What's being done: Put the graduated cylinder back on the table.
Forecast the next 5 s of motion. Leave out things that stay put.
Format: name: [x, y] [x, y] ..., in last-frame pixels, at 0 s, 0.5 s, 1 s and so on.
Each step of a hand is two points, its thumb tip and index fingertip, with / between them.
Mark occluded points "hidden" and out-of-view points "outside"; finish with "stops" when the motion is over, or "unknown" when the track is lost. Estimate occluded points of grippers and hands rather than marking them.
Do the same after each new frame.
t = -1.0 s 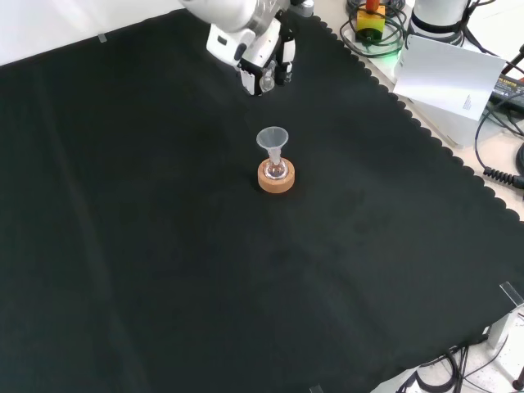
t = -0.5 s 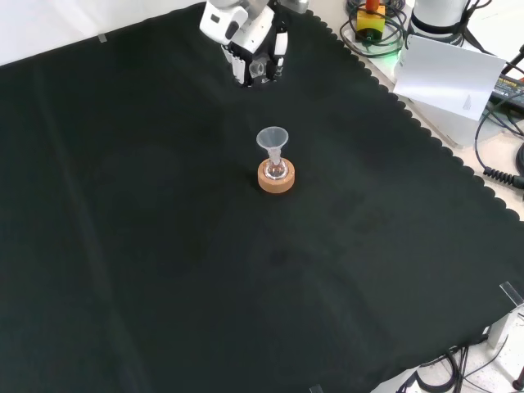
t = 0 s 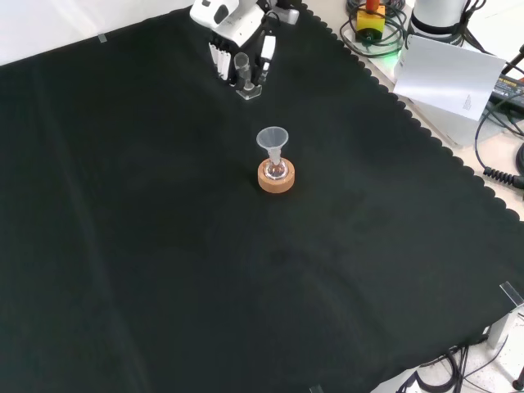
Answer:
clear graduated cylinder: [245, 76] [228, 87] [215, 95] [212, 109] [210, 120] [208, 124] [205, 128] stops
five-fingered robot hand: [257, 84]/[233, 81] [239, 93]/[214, 89] [223, 104]/[201, 99] [221, 118]/[200, 114] [219, 129]/[199, 125] [216, 133]/[196, 130] [213, 138]/[194, 135] [214, 140]/[194, 137] [215, 139]/[193, 138] [214, 138]/[190, 138] [214, 136]/[184, 136]

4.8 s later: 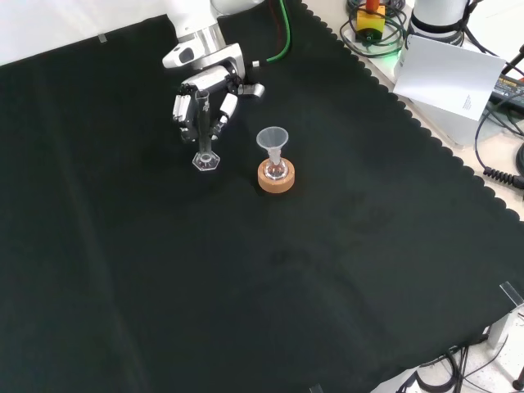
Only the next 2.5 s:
five-fingered robot hand: [214, 138]/[187, 138] [215, 134]/[178, 133] [216, 131]/[169, 128] [215, 117]/[159, 110] [216, 82]/[157, 66] [221, 54]/[161, 34]

